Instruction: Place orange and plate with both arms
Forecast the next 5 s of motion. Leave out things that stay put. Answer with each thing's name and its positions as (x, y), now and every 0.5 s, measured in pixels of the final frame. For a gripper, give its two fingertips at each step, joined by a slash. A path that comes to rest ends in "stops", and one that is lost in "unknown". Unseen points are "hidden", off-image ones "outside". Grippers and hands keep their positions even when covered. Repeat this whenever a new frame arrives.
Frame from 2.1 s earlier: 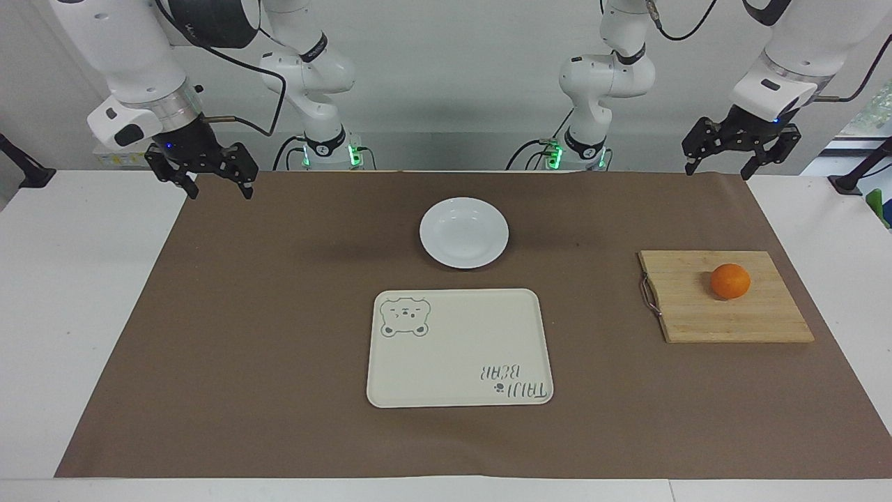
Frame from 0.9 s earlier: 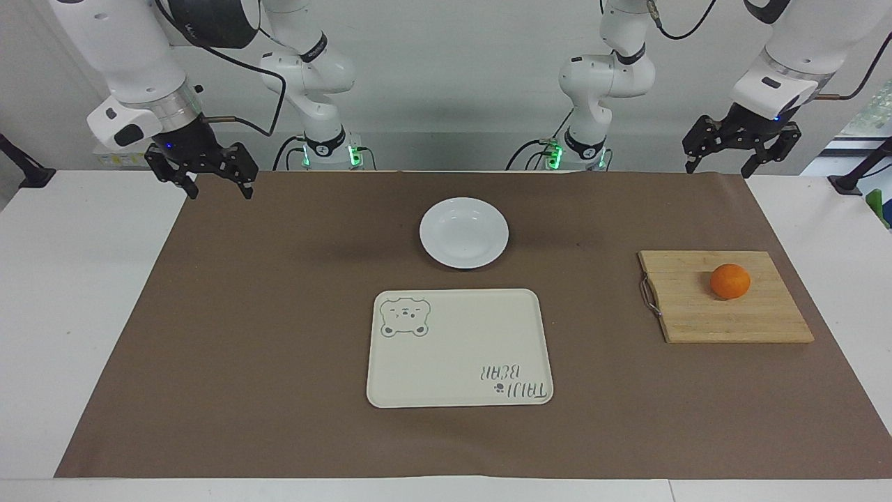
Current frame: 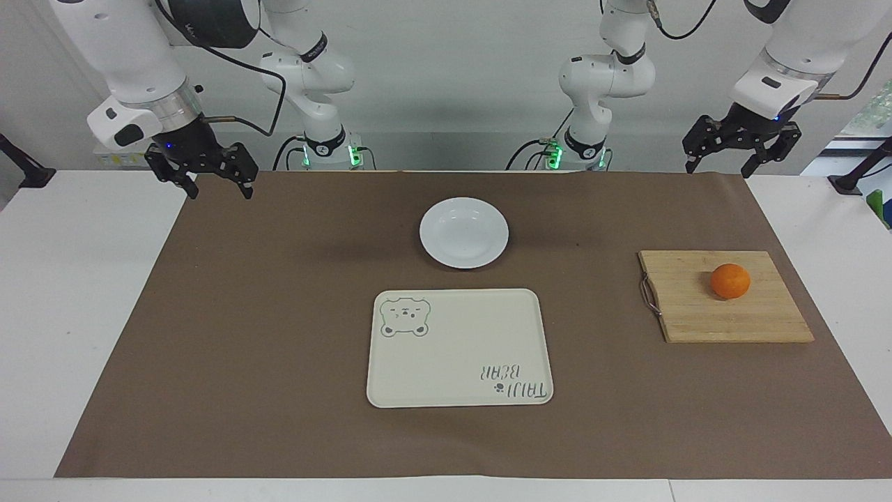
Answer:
robot's left gripper: (693, 170)/(745, 174) (693, 170)/(745, 174) (693, 170)/(745, 174) (693, 170)/(745, 174) (695, 170)/(747, 173) (699, 181)/(749, 183) (692, 232)/(739, 234) (716, 265)/(759, 268) (712, 277)/(752, 277) (722, 282)/(762, 281) (720, 288)/(759, 287)

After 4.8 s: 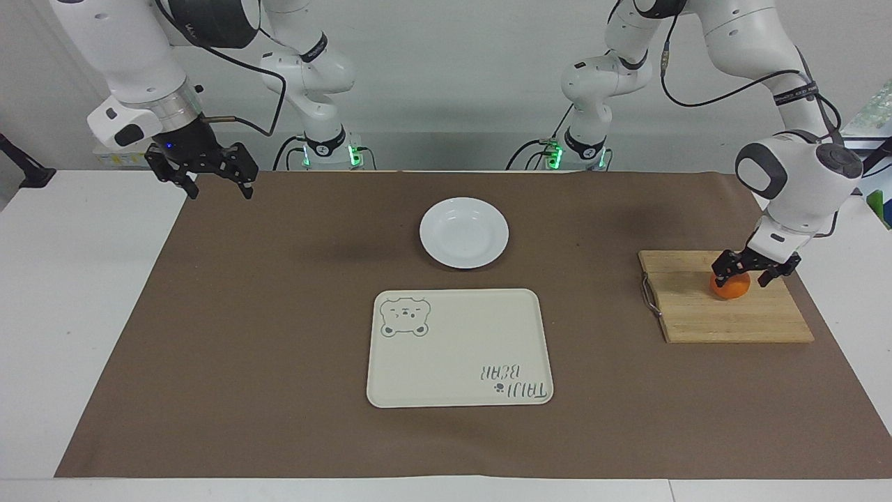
orange: (730, 282) (730, 282) (730, 282) (730, 282) (730, 282) (730, 282) (730, 281) (724, 272) (637, 261) (571, 243) (516, 225)
robot's left gripper: (722, 285)/(762, 284) (718, 288)/(757, 287) (716, 287)/(755, 286) (714, 285)/(752, 284) (714, 284)/(752, 283) (716, 284)/(748, 283) (716, 285)/(748, 284) (707, 273)/(742, 274) (619, 261)/(655, 264) (544, 245)/(579, 250) (495, 224)/(529, 229)

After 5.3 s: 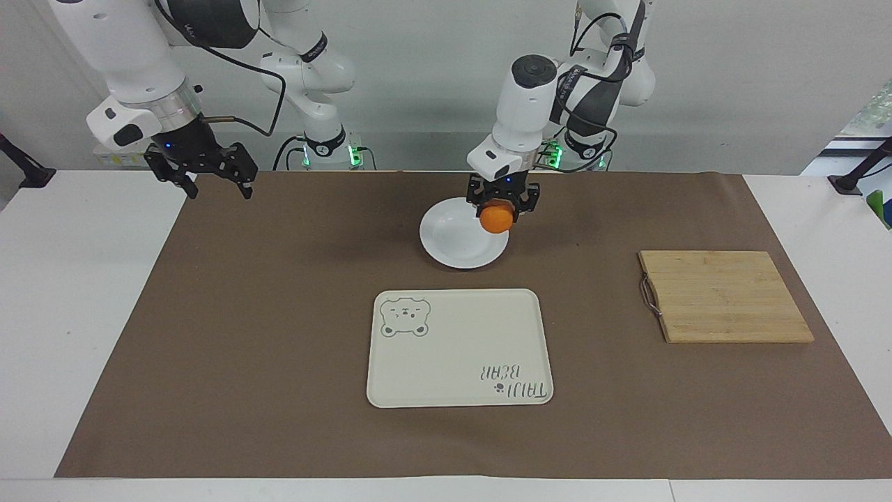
orange: (496, 216) (478, 215) (475, 225) (474, 230) (454, 226) (456, 224) stops
robot's left gripper: (473, 215)/(505, 219) (459, 219)/(490, 222) (460, 230)/(490, 233) (446, 229)/(475, 232) (438, 226)/(466, 230) (435, 227)/(470, 229) (456, 227)/(493, 229) (521, 227)/(563, 229) (592, 209)/(637, 213) (647, 180)/(694, 186) (676, 171)/(723, 177)
robot's right gripper: (195, 194)/(245, 195) (185, 193)/(235, 195) (188, 194)/(237, 196) (190, 196)/(239, 197) (197, 196)/(245, 197) (213, 202)/(260, 201) (261, 223)/(302, 216) (324, 239)/(359, 229) (358, 240)/(387, 227) (401, 247)/(424, 234) (422, 243)/(439, 233)

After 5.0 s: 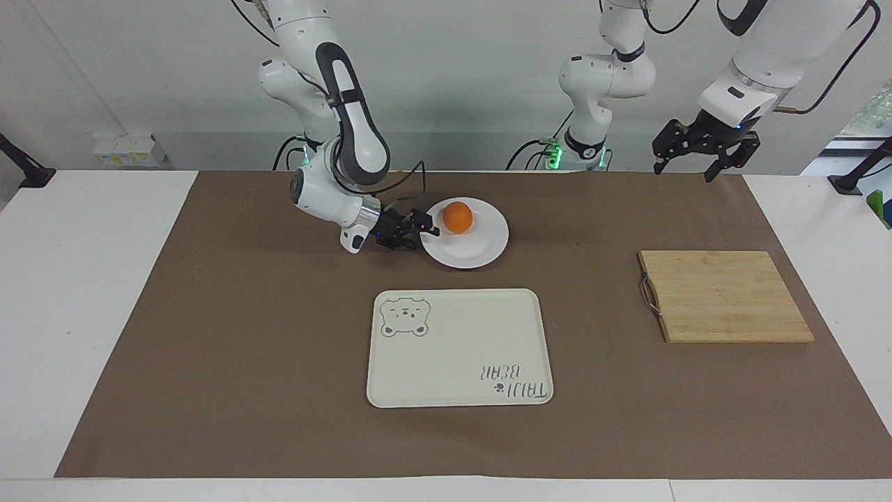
orange: (457, 218) (457, 218) (463, 218) (467, 219) (468, 220) (457, 238) (456, 288) (455, 318) stops
white plate: (464, 233) (464, 233) (469, 233) (470, 235) (468, 237) (461, 253) (457, 310) (458, 337) (460, 346) stops
robot's left gripper: (674, 171)/(721, 177) (701, 172)/(749, 177) (711, 177)/(761, 181) (708, 176)/(758, 180) (715, 176)/(766, 178) stops
robot's right gripper: (422, 243)/(439, 233) (428, 242)/(445, 233) (443, 236)/(447, 234) (441, 236)/(444, 235) (438, 240)/(441, 238) (429, 258)/(432, 256) (425, 305)/(428, 304) (423, 336)/(426, 335) (405, 338)/(425, 334) (342, 336)/(372, 329) (259, 312)/(302, 302)

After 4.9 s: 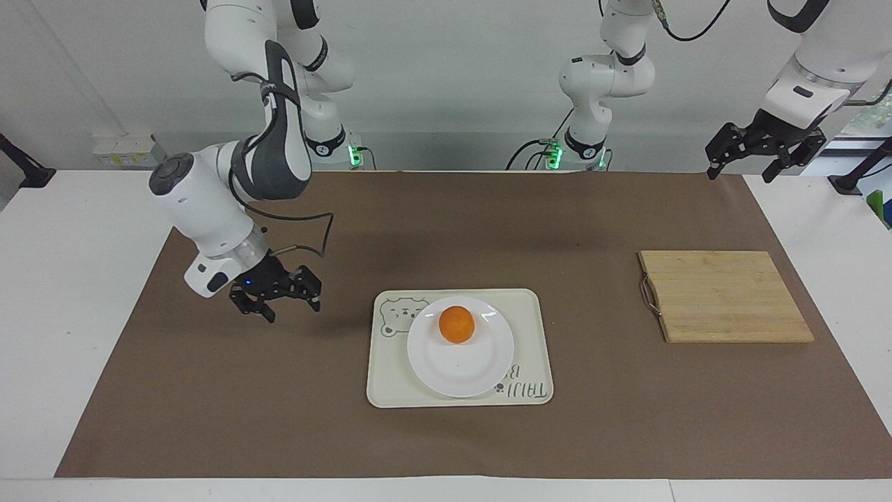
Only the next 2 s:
robot's right gripper: (279, 320)/(320, 310) (200, 259)/(249, 255) (193, 188)/(244, 188) (189, 178)/(241, 179) (192, 178)/(243, 179)

